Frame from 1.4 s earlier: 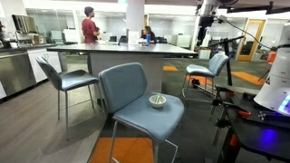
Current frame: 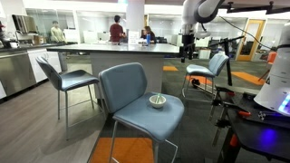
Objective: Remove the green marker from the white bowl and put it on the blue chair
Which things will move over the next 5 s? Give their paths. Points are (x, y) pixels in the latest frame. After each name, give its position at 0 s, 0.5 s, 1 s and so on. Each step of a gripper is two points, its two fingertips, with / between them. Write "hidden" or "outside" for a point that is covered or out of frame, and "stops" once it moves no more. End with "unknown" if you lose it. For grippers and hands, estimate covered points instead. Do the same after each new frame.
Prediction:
green marker: (158, 98) (158, 98) (158, 98) (158, 98) (158, 98) (158, 98) (158, 98) (156, 98) (155, 97) (152, 100) (148, 105)
gripper: (190, 59)/(183, 62) (182, 73)/(172, 76) (173, 82)/(162, 84) (164, 88)/(153, 89) (163, 93)/(152, 94) (163, 96)/(153, 96) (164, 98)/(154, 99) (160, 102)/(154, 102) (157, 98)/(155, 98) (152, 91)/(150, 91) (146, 100)/(144, 101)

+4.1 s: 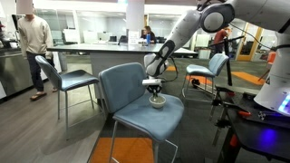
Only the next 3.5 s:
green marker: (155, 96) (151, 101) (147, 106) (144, 111) (150, 114) (156, 116) (158, 117) (160, 118)
gripper: (157, 96)/(154, 96) (150, 92)/(147, 92) (145, 103)/(143, 104) (144, 112)/(142, 112) (150, 114)/(148, 115) (157, 117)/(155, 118) (158, 118)/(154, 118) (161, 115)/(150, 116)

